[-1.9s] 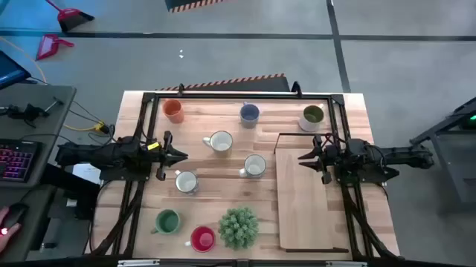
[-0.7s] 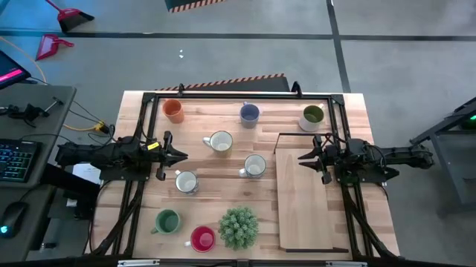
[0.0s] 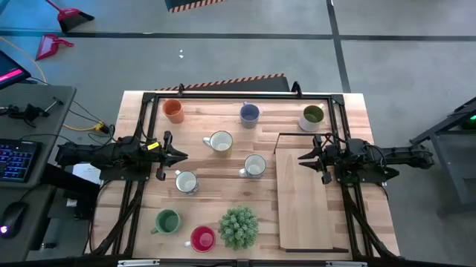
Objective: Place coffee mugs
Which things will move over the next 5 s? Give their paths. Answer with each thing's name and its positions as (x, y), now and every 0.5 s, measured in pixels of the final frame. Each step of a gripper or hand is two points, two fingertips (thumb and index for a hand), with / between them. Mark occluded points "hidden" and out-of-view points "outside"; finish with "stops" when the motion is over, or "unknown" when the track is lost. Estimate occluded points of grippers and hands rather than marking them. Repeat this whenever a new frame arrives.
robot's left gripper: (188, 157)/(187, 158) (188, 157)/(187, 158) (188, 157)/(187, 158) (188, 156)/(187, 157) (187, 154)/(186, 155) (183, 139)/(183, 140) (175, 134)/(175, 135) (180, 123)/(180, 125) (185, 120)/(186, 121) stops
robot's right gripper: (298, 163)/(298, 159) (298, 163)/(298, 159) (298, 156)/(298, 153) (299, 154)/(299, 150) (299, 153)/(299, 150) (301, 147)/(301, 143) (311, 136)/(311, 132) (326, 110)/(328, 108) (325, 105)/(331, 102) (311, 103)/(318, 101) (300, 115)/(306, 113)

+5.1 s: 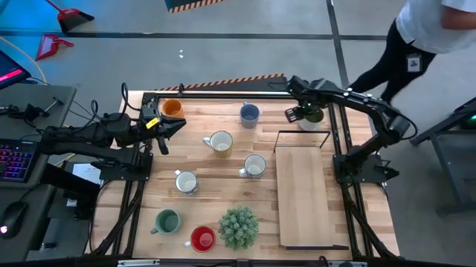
white mug with green interior: (312, 118) (312, 118) (309, 117) (305, 112) (297, 106) (292, 87) (291, 117) (289, 137) (287, 157) (286, 160) (286, 155)
robot's right gripper: (300, 116)/(306, 114) (300, 120)/(306, 118) (296, 122)/(302, 120) (296, 122)/(296, 121) (286, 115)/(286, 115) (283, 95)/(283, 95) (283, 128)/(283, 128) (280, 156)/(280, 156) (280, 174)/(280, 174) (277, 169)/(277, 169) (277, 161)/(277, 161)

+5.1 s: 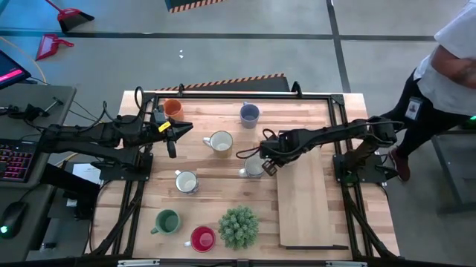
robot's left gripper: (193, 124)/(193, 125) (193, 124)/(193, 125) (193, 124)/(193, 125) (193, 124)/(193, 125) (193, 124)/(193, 126) (193, 126)/(194, 128) (189, 124)/(189, 126) (187, 124)/(187, 125) (185, 123)/(186, 124) (180, 120)/(182, 122) (174, 114)/(179, 118)
robot's right gripper: (277, 160)/(277, 160) (277, 162)/(277, 162) (276, 161)/(279, 159) (277, 161)/(283, 157) (266, 157)/(272, 152) (253, 160)/(257, 153) (254, 137)/(257, 129) (280, 133)/(282, 127) (281, 142)/(282, 137) (281, 137)/(282, 132) (281, 138)/(282, 133)

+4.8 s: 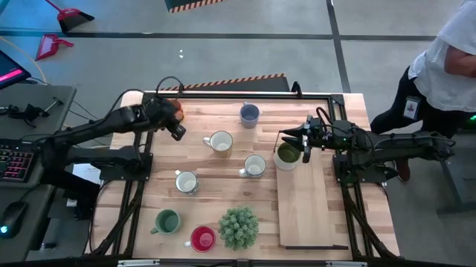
orange mug: (173, 111) (173, 111) (173, 111) (173, 111) (173, 111) (175, 111) (176, 107) (182, 105) (200, 118) (218, 138) (230, 160)
robot's left gripper: (176, 116)/(180, 120) (175, 114)/(180, 117) (178, 108)/(183, 111) (175, 104)/(180, 107) (180, 109)/(184, 112) (182, 113)/(184, 115) (186, 115)/(186, 115) (187, 111)/(187, 111) (203, 116)/(203, 116) (224, 146)/(224, 146) (233, 172)/(233, 172)

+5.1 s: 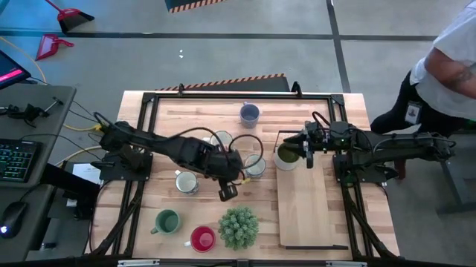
orange mug: (232, 164) (237, 164) (242, 163) (246, 167) (247, 170) (248, 170) (251, 163) (255, 156) (259, 148) (303, 128) (316, 131)
bottle with white cap: hidden hidden (473, 82) (449, 40) (441, 20) (462, 21) hidden hidden hidden hidden hidden
bystander's left hand: outside outside (451, 74)/(444, 80) (428, 27)/(422, 35) (429, 6)/(424, 13) outside outside outside outside outside outside
bystander's right hand: outside outside (475, 86)/(465, 81) (462, 32)/(438, 34) (457, 11)/(431, 12) (471, 19)/(452, 11) outside outside outside outside outside
robot's left gripper: (236, 175)/(236, 175) (240, 185)/(240, 185) (243, 185)/(243, 185) (244, 186)/(244, 186) (244, 189)/(244, 189) (246, 189)/(246, 189) (249, 183)/(249, 183) (245, 163)/(244, 172) (217, 155)/(218, 166) (206, 151)/(207, 161) (189, 126)/(193, 135)
robot's right gripper: (283, 148)/(283, 143) (283, 152)/(282, 147) (271, 153)/(270, 147) (253, 159)/(252, 152) (245, 161)/(245, 154) (244, 161)/(244, 157) (242, 155)/(242, 155) (242, 147)/(242, 147) (261, 122)/(261, 121) (311, 109)/(311, 109) (325, 116)/(325, 116)

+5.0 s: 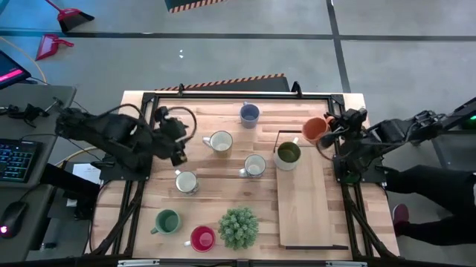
orange mug: (316, 131) (308, 151) (301, 171) (294, 183) (288, 189) stops
robot's left gripper: (189, 126)/(193, 135) (192, 120)/(196, 128) (195, 117)/(198, 125) (197, 116)/(200, 124) (199, 115)/(202, 124) stops
robot's right gripper: (325, 116)/(325, 116) (311, 134)/(311, 134) (302, 154)/(302, 154) (295, 169)/(295, 169) (290, 174)/(290, 174) (291, 172)/(291, 172) (292, 168)/(292, 168) (292, 169)/(292, 169) (292, 170)/(292, 170) (291, 173)/(294, 170) (293, 175)/(296, 171)

